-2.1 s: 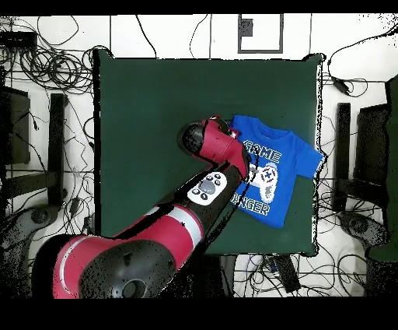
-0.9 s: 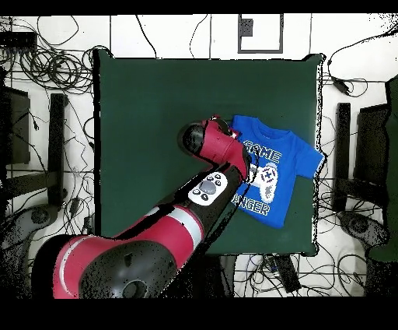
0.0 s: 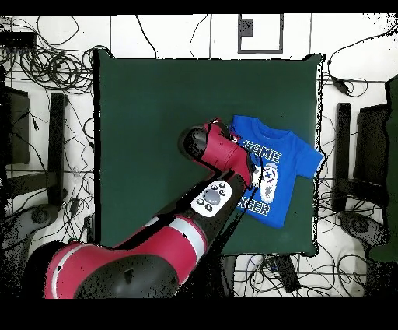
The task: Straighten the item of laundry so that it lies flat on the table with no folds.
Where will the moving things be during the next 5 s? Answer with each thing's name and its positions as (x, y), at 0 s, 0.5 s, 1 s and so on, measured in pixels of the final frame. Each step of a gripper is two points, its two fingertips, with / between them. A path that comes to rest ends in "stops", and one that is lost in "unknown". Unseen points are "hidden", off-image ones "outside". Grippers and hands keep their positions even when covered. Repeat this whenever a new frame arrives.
gripper: (232, 126)/(240, 134) (230, 126)/(239, 134) (227, 135)/(235, 142) (222, 146)/(230, 153) (223, 149)/(231, 156) (224, 149)/(232, 156) (226, 152)/(235, 159) (227, 152)/(236, 160) (232, 151)/(240, 159) (240, 147)/(248, 155) (240, 144)/(248, 152)

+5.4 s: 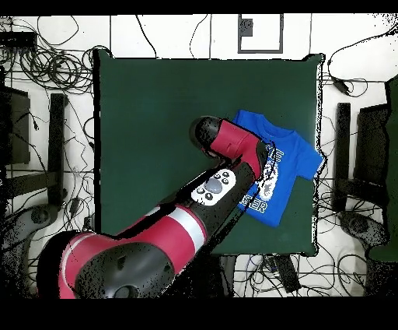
gripper: (239, 143)/(247, 151) (239, 140)/(247, 148) (238, 129)/(246, 137) (237, 125)/(245, 133) (236, 122)/(245, 130) (235, 118)/(244, 125) (236, 119)/(244, 126) (235, 128)/(243, 135) (235, 127)/(243, 134) (235, 127)/(243, 134) (236, 125)/(244, 131)

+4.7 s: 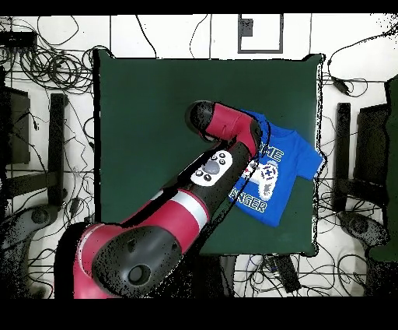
gripper: (235, 126)/(244, 133) (236, 125)/(244, 131) (236, 125)/(244, 132) (236, 125)/(243, 132) (235, 124)/(243, 132) (235, 124)/(242, 132) (231, 123)/(239, 130) (229, 123)/(237, 130) (228, 122)/(235, 130) (228, 122)/(235, 130) (224, 121)/(231, 129)

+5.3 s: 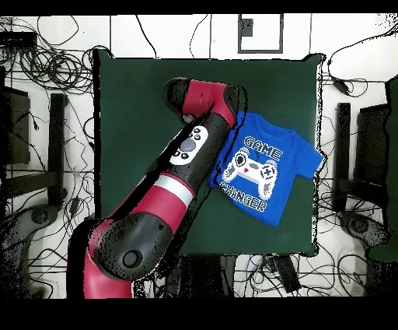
gripper: (220, 120)/(227, 128) (218, 119)/(224, 127) (215, 118)/(221, 127) (213, 118)/(219, 126) (211, 117)/(217, 126) (208, 117)/(215, 125) (204, 118)/(210, 126) (197, 119)/(203, 127) (200, 119)/(206, 129) (209, 120)/(215, 130) (213, 119)/(219, 129)

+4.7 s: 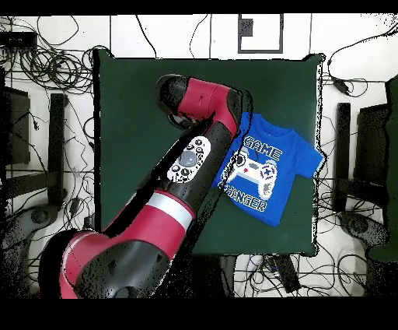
gripper: (210, 121)/(216, 131) (215, 118)/(220, 128) (214, 118)/(220, 129) (218, 122)/(224, 132) (223, 125)/(229, 135) (224, 127)/(230, 136) (224, 128)/(230, 137) (229, 128)/(235, 137) (240, 127)/(246, 137) (247, 123)/(254, 133) (246, 119)/(252, 128)

